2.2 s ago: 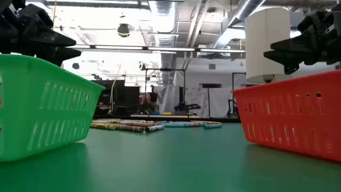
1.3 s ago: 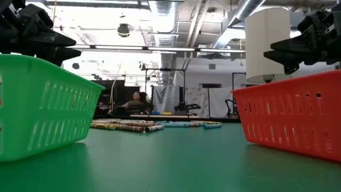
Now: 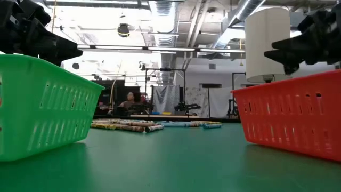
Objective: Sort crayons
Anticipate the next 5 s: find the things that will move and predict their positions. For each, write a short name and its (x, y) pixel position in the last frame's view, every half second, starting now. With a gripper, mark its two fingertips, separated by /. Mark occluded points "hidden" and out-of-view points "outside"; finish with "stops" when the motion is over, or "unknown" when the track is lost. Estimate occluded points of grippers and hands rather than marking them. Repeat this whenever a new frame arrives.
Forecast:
robot's left gripper: (82, 51)/(78, 45) (82, 50)/(78, 44) (83, 37)/(79, 30) (85, 27)/(83, 19) (85, 36)/(83, 29) (85, 39)/(83, 33) (85, 41)/(83, 34) (85, 41)/(83, 34) (84, 46)/(83, 39) stops
robot's right gripper: (267, 53)/(261, 61) (259, 42)/(258, 53) (237, 14)/(239, 22) (201, 58)/(203, 57) (199, 92)/(200, 91) (207, 121)/(206, 118) (209, 121)/(208, 118) (198, 112)/(196, 109) (200, 116)/(198, 113) (202, 126)/(199, 124) (202, 125)/(202, 125)

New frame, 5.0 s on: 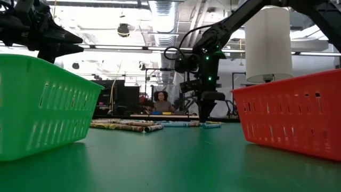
yellow crayon: (210, 123) (206, 90) (250, 68) (294, 46) hidden hidden hidden hidden hidden hidden hidden
robot's right gripper: (202, 125)/(202, 125) (200, 89)/(200, 89) (246, 65)/(246, 65) (283, 42)/(283, 42) (324, 76)/(324, 76) (335, 101)/(335, 101) (340, 103)/(340, 103) (340, 103)/(340, 103) (338, 104)/(340, 104) (335, 104)/outside (313, 99)/(319, 99)

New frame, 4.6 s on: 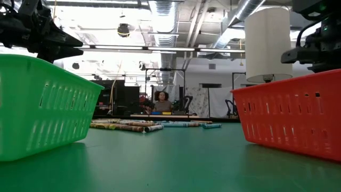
brown crayon: (141, 124) (141, 124) (141, 124) (141, 124) (141, 124) (141, 124) (141, 124) (136, 119) (124, 106) (113, 93) (98, 76)
light blue crayon: (174, 125) (174, 125) (174, 125) (174, 125) (174, 125) (174, 125) (174, 125) (172, 124) (167, 124) (162, 123) (159, 122)
robot's left gripper: (84, 50)/(83, 43) (84, 49)/(83, 43) (84, 50)/(83, 43) (84, 50)/(84, 43) (84, 52)/(84, 45) (83, 55)/(83, 49) (83, 57)/(83, 50) stops
robot's right gripper: (334, 104)/(340, 104) (302, 93)/(308, 94) (216, 49)/(218, 51) (175, 64)/(177, 65) (149, 88)/(151, 89) (144, 107)/(147, 107) (144, 123)/(146, 122) (151, 130)/(153, 129) (154, 130)/(154, 130) (129, 102)/(129, 102) (98, 77)/(98, 77)

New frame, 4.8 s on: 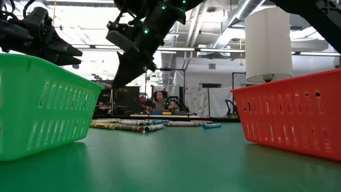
brown crayon: (106, 85) (85, 62) (64, 39) (44, 15) (15, 23) hidden hidden hidden hidden hidden hidden
robot's left gripper: (82, 59)/(83, 53) (82, 58)/(83, 52) (83, 52)/(84, 47) (83, 46)/(85, 41) stops
robot's right gripper: (114, 86)/(114, 86) (88, 69)/(88, 69) (71, 50)/(71, 50) (50, 19)/(50, 19) (10, 23)/(10, 23) outside outside outside outside (11, 74)/(16, 78) (94, 84)/(97, 86)

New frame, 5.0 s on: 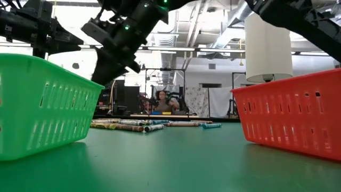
brown crayon: (120, 126) (120, 126) (120, 126) (120, 126) (120, 126) (120, 126) (116, 121) (108, 114) hidden (28, 51) (15, 31)
robot's right gripper: (94, 84)/(97, 86) (107, 112)/(111, 113) (109, 116)/(113, 116) (114, 129)/(118, 128) (119, 130)/(120, 130) (120, 128)/(120, 128) (118, 119)/(118, 119) (92, 104)/(92, 104) (61, 76)/(61, 76) (25, 44)/(25, 44) outside

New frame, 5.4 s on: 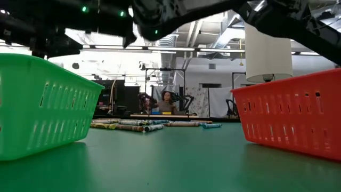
robot's left gripper: (81, 49)/(83, 45) (79, 56)/(82, 54) (74, 47)/(79, 47) (70, 20)/(74, 17) (71, 17)/(75, 13) stops

